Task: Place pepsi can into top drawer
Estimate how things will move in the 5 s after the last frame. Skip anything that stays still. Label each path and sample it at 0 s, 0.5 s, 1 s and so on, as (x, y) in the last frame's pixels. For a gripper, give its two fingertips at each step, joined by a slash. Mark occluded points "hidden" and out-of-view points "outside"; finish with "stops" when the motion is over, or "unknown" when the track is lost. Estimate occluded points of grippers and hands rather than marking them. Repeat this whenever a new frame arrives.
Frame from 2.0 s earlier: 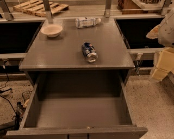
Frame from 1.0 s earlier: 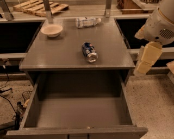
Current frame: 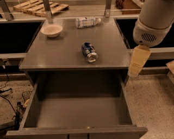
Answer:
robot gripper with yellow fingers: (133, 75)/(136, 38) (132, 75)/(136, 38) (133, 73)/(137, 37) (134, 70)/(135, 37) (134, 69)/(133, 36) (128, 65)/(126, 35) (124, 62)/(118, 34) (119, 61)/(113, 33) (114, 59)/(107, 33) (108, 57)/(101, 32) (101, 55)/(95, 33)

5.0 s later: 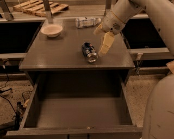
robot gripper with yellow fingers: (101, 55)/(95, 33) (96, 53)/(90, 32) (93, 53)/(88, 33) (91, 56)/(86, 35) (88, 58)/(85, 37) (88, 60)/(84, 38) (87, 61)/(83, 39) (89, 63)/(85, 43) (89, 64)/(86, 44) (89, 63)/(87, 46) (88, 63)/(87, 48)

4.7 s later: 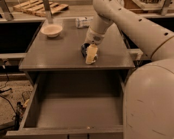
blue pepsi can: (89, 53) (89, 53) (91, 51) (93, 48) (98, 46) (104, 46) (104, 49) (101, 52) (96, 62) (93, 72) (94, 78)
robot gripper with yellow fingers: (88, 63)/(87, 47) (88, 63)/(87, 48) (90, 61)/(88, 46) (92, 59)/(90, 43) (98, 57)/(95, 39) (105, 58)/(101, 38) (106, 62)/(101, 40) (103, 66)/(97, 42) (99, 77)/(91, 51) (98, 87)/(87, 59) (98, 93)/(87, 67)

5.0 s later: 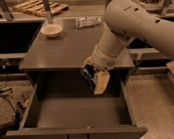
blue pepsi can: (94, 78) (92, 81) (91, 84) (91, 89) (91, 94) (91, 97) (90, 99) (89, 101) (89, 103) stops
robot gripper with yellow fingers: (98, 93)/(87, 67) (97, 95)/(86, 70) (95, 98)/(86, 74) (95, 103)/(85, 79) (95, 108)/(86, 84) (93, 110)/(86, 87) (91, 112)/(86, 90) (90, 114)/(86, 93) (90, 116)/(87, 94) (88, 116)/(88, 95) (86, 115)/(88, 96)

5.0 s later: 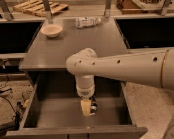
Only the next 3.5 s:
blue pepsi can: (89, 103) (92, 106) (95, 107) (96, 109) (97, 111) stops
robot gripper with yellow fingers: (86, 115)/(88, 96) (89, 117)/(92, 98) (92, 118)/(94, 99) (94, 119)/(96, 101) (94, 121)/(97, 103) stops

